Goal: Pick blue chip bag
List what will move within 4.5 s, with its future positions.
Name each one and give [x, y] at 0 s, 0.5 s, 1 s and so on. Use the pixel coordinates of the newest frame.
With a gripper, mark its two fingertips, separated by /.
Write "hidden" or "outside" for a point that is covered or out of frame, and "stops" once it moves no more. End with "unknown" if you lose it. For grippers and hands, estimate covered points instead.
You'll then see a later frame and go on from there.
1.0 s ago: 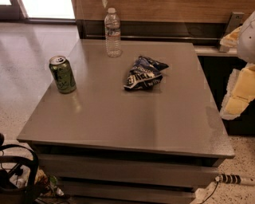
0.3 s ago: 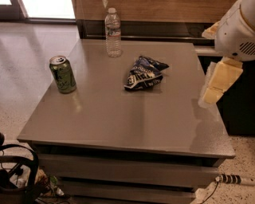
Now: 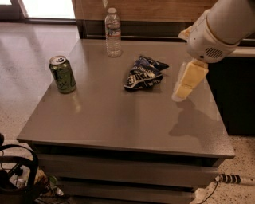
blue chip bag: [145, 74] [145, 74] [145, 74] [145, 73] [145, 70] [145, 67] [146, 66] [145, 65] [142, 62] [142, 50]
robot gripper: [176, 99]/[180, 36] [151, 91]/[161, 38] [141, 88]/[153, 39] [143, 88]/[155, 46] [145, 85]/[155, 55] [146, 79]/[152, 63] [147, 75]/[150, 69] [147, 73]/[150, 68] [145, 70]/[147, 65] [146, 58]/[149, 51]

